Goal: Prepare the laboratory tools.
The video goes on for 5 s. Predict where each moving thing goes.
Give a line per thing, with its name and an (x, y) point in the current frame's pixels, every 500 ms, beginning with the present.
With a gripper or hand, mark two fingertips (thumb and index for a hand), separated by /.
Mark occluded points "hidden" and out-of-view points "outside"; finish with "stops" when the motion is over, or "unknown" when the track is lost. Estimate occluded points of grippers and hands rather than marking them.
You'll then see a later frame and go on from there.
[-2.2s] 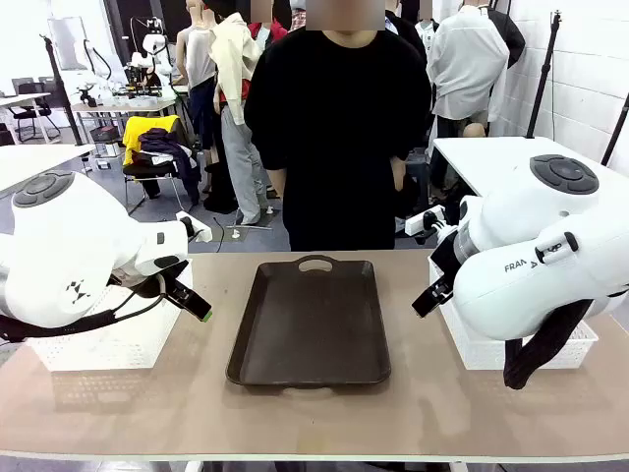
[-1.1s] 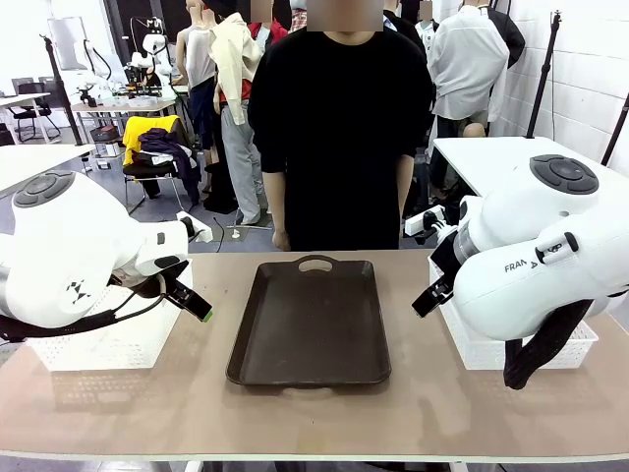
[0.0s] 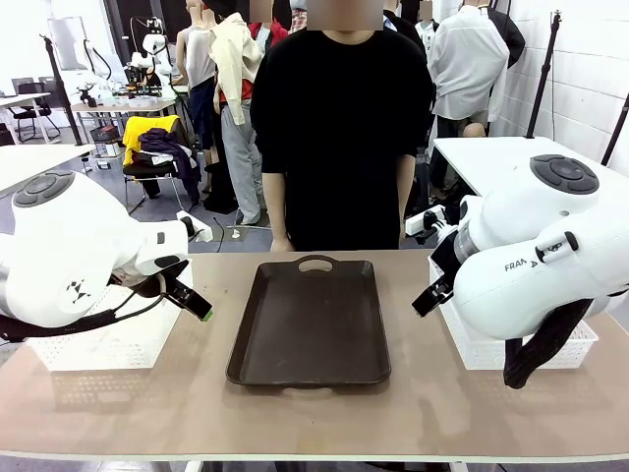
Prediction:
hand on the left: (292, 253)/(286, 264) (291, 253)/(285, 264) (291, 253)/(285, 264) (291, 253)/(285, 264) (292, 253)/(286, 264) (294, 253)/(288, 264) (298, 253)/(292, 264) (305, 251)/(299, 262) (311, 251)/(305, 262) (308, 251)/(302, 262) (303, 251)/(297, 262)
hand on the right: (398, 239)/(401, 248) (398, 239)/(401, 248) (398, 239)/(401, 248) (397, 239)/(400, 248) (399, 242)/(402, 251) (401, 247)/(407, 257) (440, 225)/(450, 233) (451, 216)/(475, 233) (451, 218)/(481, 241) (445, 218)/(477, 242) (441, 215)/(473, 239)
robot's left gripper: (207, 315)/(176, 296) (188, 274)/(156, 262) (148, 255)/(127, 264) (102, 242)/(96, 266) (84, 247)/(80, 273) stops
robot's right gripper: (451, 288)/(418, 310) (487, 254)/(453, 264) (505, 260)/(487, 243) (528, 272)/(514, 246) (537, 262)/(523, 236) (537, 262)/(522, 237) (537, 262)/(522, 237) (537, 262)/(522, 237) (537, 262)/(522, 237) (537, 262)/(522, 237) (545, 253)/(526, 234)

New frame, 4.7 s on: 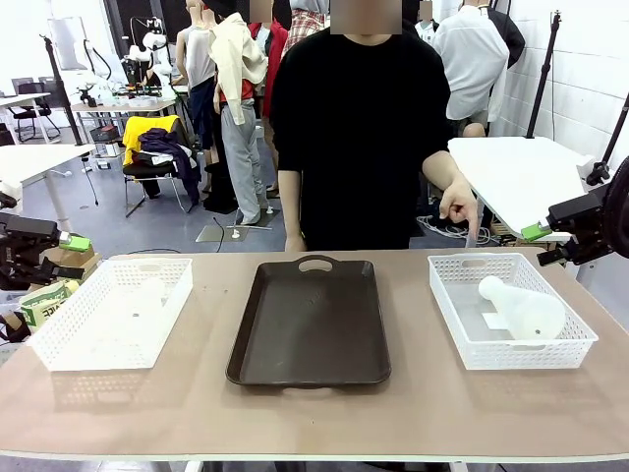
hand on the right: (442, 216)/(475, 241) (441, 214)/(472, 238) (439, 211)/(470, 236) (434, 214)/(461, 235) (425, 221)/(447, 235) (417, 227)/(433, 235) (408, 241)/(419, 249) (403, 248)/(410, 258) stops
robot's right gripper: (537, 262)/(522, 237) (553, 236)/(529, 230) (523, 245)/(496, 261) (519, 261)/(490, 278) (514, 272)/(485, 286) (509, 280)/(481, 292) (510, 287)/(481, 297) (508, 289)/(479, 299) (500, 295)/(482, 301) stops

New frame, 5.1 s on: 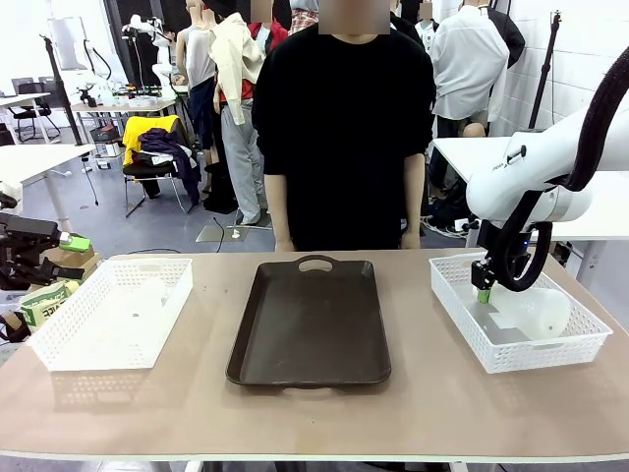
translucent white conical flask: (529, 309) (529, 309) (529, 309) (529, 308) (536, 293) (551, 268) (548, 261) (527, 261) (510, 259) (497, 256) (435, 260)
hand on the left: (293, 254)/(288, 265) (293, 254)/(288, 265) (293, 254)/(288, 265) (293, 254)/(288, 265) (295, 253)/(289, 264) (309, 238)/(303, 248) (325, 220)/(319, 233) (323, 229)/(315, 248) (320, 233)/(307, 252) (315, 232)/(299, 249) (311, 233)/(293, 247)
robot's right gripper: (498, 296)/(482, 301) (498, 296)/(482, 301) (498, 296)/(482, 301) (498, 296)/(482, 301) (505, 277)/(487, 282) (520, 247)/(501, 253) (515, 234)/(495, 240) (486, 234)/(466, 241) (481, 238)/(461, 245) (474, 238)/(454, 245) (412, 228)/(390, 234)

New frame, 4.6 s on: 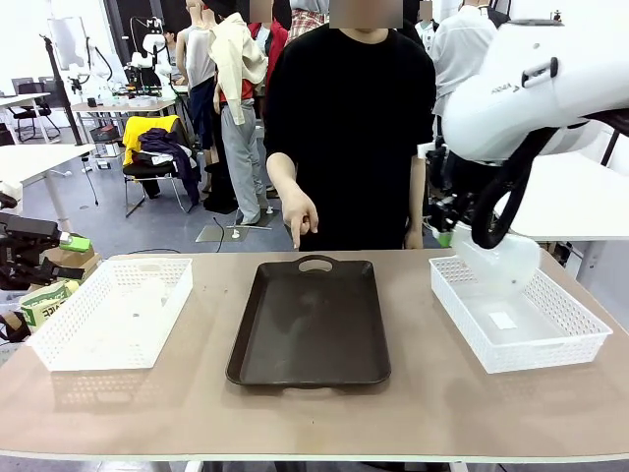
translucent white conical flask: (494, 256) (421, 261) (358, 269) (330, 279) stops
hand on the left: (314, 232)/(297, 249) (310, 233)/(292, 246) (286, 219)/(269, 230) (253, 200)/(236, 208) (251, 204)/(234, 209) (248, 206)/(231, 212) (246, 207)/(229, 214) (256, 215)/(236, 219) (274, 228)/(249, 224) (277, 233)/(258, 238) (273, 234)/(259, 247)
hand on the right: (406, 247)/(413, 257) (407, 247)/(413, 257) (412, 246)/(419, 256) (420, 246)/(427, 256) (420, 246)/(427, 256) (416, 246)/(423, 256) stops
robot's right gripper: (464, 236)/(444, 243) (396, 230)/(375, 237) (327, 248)/(307, 256) (303, 264)/(286, 272) stops

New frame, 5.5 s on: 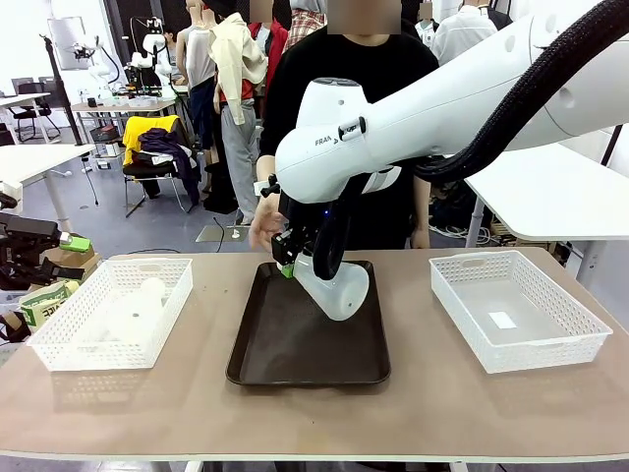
translucent white conical flask: (329, 283) (329, 282) (322, 262) (306, 251) (297, 248) (299, 250) (299, 252) (299, 252) (301, 252) (299, 259) (299, 261)
hand on the left: (263, 228)/(252, 248) (264, 218)/(276, 232) (276, 221)/(271, 231) (279, 241)/(272, 251) (273, 250)/(267, 260) (269, 251)/(263, 261) (272, 251)/(266, 262) (272, 251)/(266, 262) (271, 251)/(265, 262) stops
hand on the right: (412, 246)/(419, 256) (396, 248)/(403, 258) (395, 248)/(402, 258) (393, 248)/(400, 258) (388, 248)/(395, 258) (382, 249)/(388, 259) (382, 249)/(388, 259) (383, 249)/(389, 259) (382, 249)/(387, 259) stops
robot's right gripper: (304, 265)/(286, 274) (303, 264)/(286, 273) (292, 236)/(279, 244) (276, 222)/(267, 230) (271, 214)/(267, 223) (279, 216)/(276, 224) (277, 216)/(276, 224) (277, 220)/(278, 231) (288, 218)/(287, 228) (287, 227)/(284, 237) (286, 229)/(283, 238)

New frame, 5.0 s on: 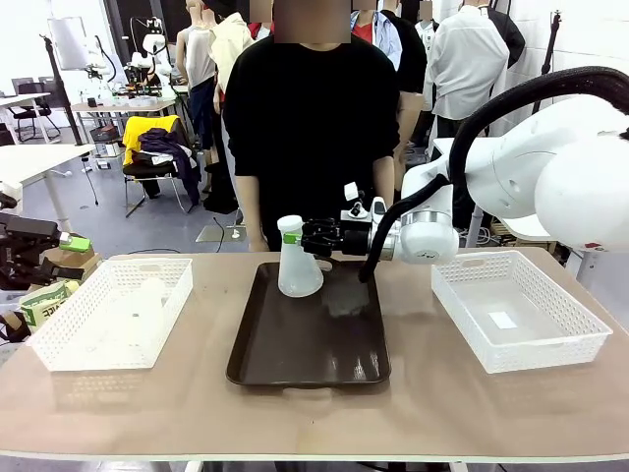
hand on the left: (266, 252)/(260, 263) (265, 252)/(259, 263) (265, 252)/(259, 263) (267, 252)/(262, 263) (270, 251)/(264, 262) (274, 250)/(267, 260) (251, 234)/(243, 240) (208, 209)/(199, 208) (189, 224)/(161, 235) (191, 227)/(164, 241) (187, 227)/(160, 241)
hand on the right: (377, 250)/(383, 260) (375, 250)/(381, 260) (375, 250)/(381, 260) (377, 250)/(383, 260) (379, 250)/(385, 260) (385, 249)/(391, 259) (395, 248)/(401, 258) (407, 246)/(413, 256) stops
robot's right gripper: (286, 229)/(283, 238) (292, 226)/(286, 241) (295, 228)/(289, 241) (295, 228)/(289, 240) (298, 227)/(292, 240) (336, 208)/(327, 223) (397, 196)/(382, 213) (453, 195)/(431, 210) stops

